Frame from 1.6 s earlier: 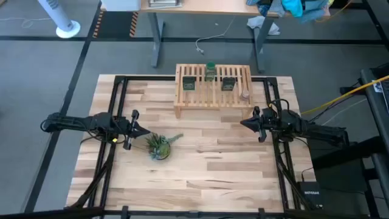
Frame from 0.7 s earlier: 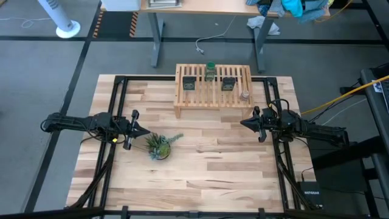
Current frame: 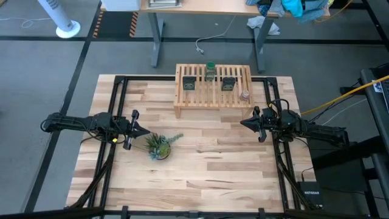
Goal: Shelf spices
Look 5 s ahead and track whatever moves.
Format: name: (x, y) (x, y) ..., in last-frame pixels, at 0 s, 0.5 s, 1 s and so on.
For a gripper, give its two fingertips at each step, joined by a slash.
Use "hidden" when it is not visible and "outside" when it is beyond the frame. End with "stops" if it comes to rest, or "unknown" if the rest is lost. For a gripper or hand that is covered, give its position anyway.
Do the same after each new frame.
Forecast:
robot's left gripper: (151, 133)/(151, 133) (151, 133)/(151, 133) (151, 133)/(151, 133) (151, 133)/(151, 133) (151, 132)/(151, 132) (149, 118)/(149, 118) (152, 115)/(152, 115) (152, 110)/(152, 112) (146, 95)/(151, 102) (159, 81)/(162, 89) (170, 76)/(172, 83)

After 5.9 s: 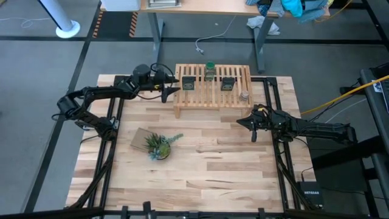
dark green spice tin: (189, 83) (189, 83) (189, 83) (187, 82) (178, 88) (163, 111) (174, 132) (186, 139) (192, 136) (199, 135) (203, 132)
robot's left gripper: (180, 82)/(181, 88) (183, 80)/(184, 87) (193, 81)/(194, 88) (194, 80)/(195, 84) (181, 86)/(181, 90) (164, 111)/(164, 115) (178, 136)/(178, 140) (196, 137)/(196, 141) (200, 136)/(200, 139) (202, 135)/(202, 138) (205, 133)/(206, 136)

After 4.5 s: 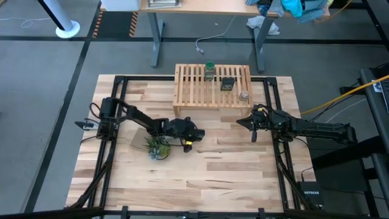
robot's left gripper: (202, 135)/(202, 138) (205, 133)/(206, 136) (204, 137)/(204, 142) (205, 135)/(205, 140) (206, 136)/(207, 141) (209, 134)/(209, 140) (211, 129)/(211, 135) (209, 117)/(209, 125) (189, 106)/(190, 111) (184, 110)/(184, 115) (183, 108)/(183, 112)
robot's right gripper: (237, 122)/(237, 122) (237, 122)/(237, 122) (237, 122)/(237, 122) (237, 122)/(237, 122) (237, 122)/(237, 122) (237, 122)/(237, 122) (237, 121)/(237, 121) (239, 117)/(239, 117) (246, 111)/(246, 111) (248, 108)/(248, 108) (243, 108)/(245, 103)

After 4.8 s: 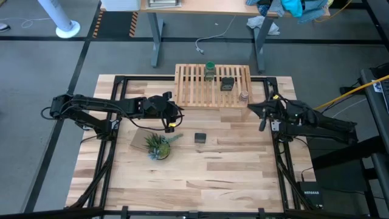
robot's left gripper: (184, 110)/(184, 114) (177, 102)/(178, 107) (171, 104)/(172, 109) (170, 104)/(172, 109) (171, 104)/(172, 109) (170, 105)/(172, 109) (159, 102)/(160, 107) (159, 110)/(159, 115) (159, 113)/(159, 118) stops
robot's right gripper: (247, 106)/(248, 105) (239, 110)/(243, 101) (246, 102)/(251, 93) (248, 102)/(254, 93) (248, 102)/(253, 93) (248, 103)/(252, 94) (255, 102)/(260, 93) (249, 100)/(254, 91) (247, 99)/(251, 91) (240, 99)/(244, 92) (238, 99)/(241, 91)

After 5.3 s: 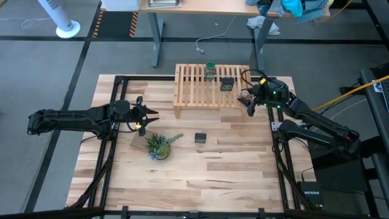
pink salt shaker: (244, 96) (244, 96) (244, 96) (242, 101) (236, 116) (225, 135) (212, 152) (205, 156) stops
robot's right gripper: (238, 99)/(241, 91) (238, 98)/(241, 91) (238, 99)/(240, 93) (237, 105)/(238, 99) (231, 120)/(231, 113) (220, 140)/(220, 133) (206, 157)/(206, 150) (198, 160)/(199, 153) stops

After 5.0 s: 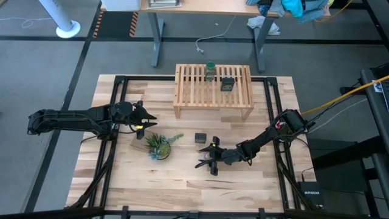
dark green spice tin: (228, 84) (228, 84) (228, 84) (228, 84) (228, 84) (228, 84) (228, 85) (226, 88) (227, 90) (231, 99) (230, 118)
robot's right gripper: (198, 159)/(199, 150) (198, 153)/(200, 145) (220, 127)/(223, 121) (239, 102)/(242, 97) (237, 93)/(242, 85) (232, 87)/(236, 80) (223, 89)/(225, 82) (222, 92)/(222, 88) (223, 94)/(223, 90) (228, 101)/(228, 97) (226, 120)/(227, 116)

